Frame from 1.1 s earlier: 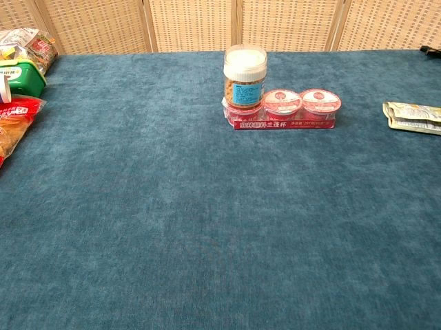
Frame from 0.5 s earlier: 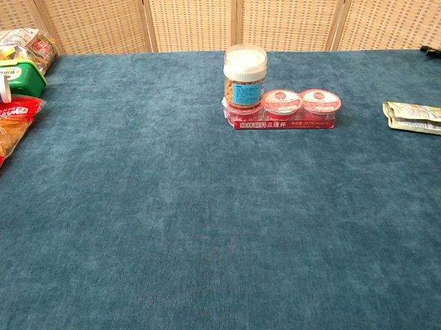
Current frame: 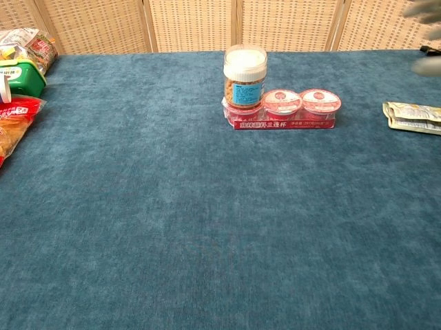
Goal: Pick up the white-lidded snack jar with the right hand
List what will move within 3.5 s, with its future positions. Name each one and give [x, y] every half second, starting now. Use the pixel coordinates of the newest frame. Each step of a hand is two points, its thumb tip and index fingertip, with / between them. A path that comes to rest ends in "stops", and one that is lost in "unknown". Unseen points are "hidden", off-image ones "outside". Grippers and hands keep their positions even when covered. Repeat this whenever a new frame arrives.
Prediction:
white-lidded snack jar: [245, 77] [245, 77] [245, 77] [244, 77] [243, 78] [256, 74] [289, 24] hidden
right robot hand: [414, 67]/[404, 14] [316, 62]/[312, 9] [274, 72]/[276, 29] [245, 80]/[248, 41] [226, 82]/[233, 45] [235, 62]/[248, 43] [269, 6]/[284, 0] outside

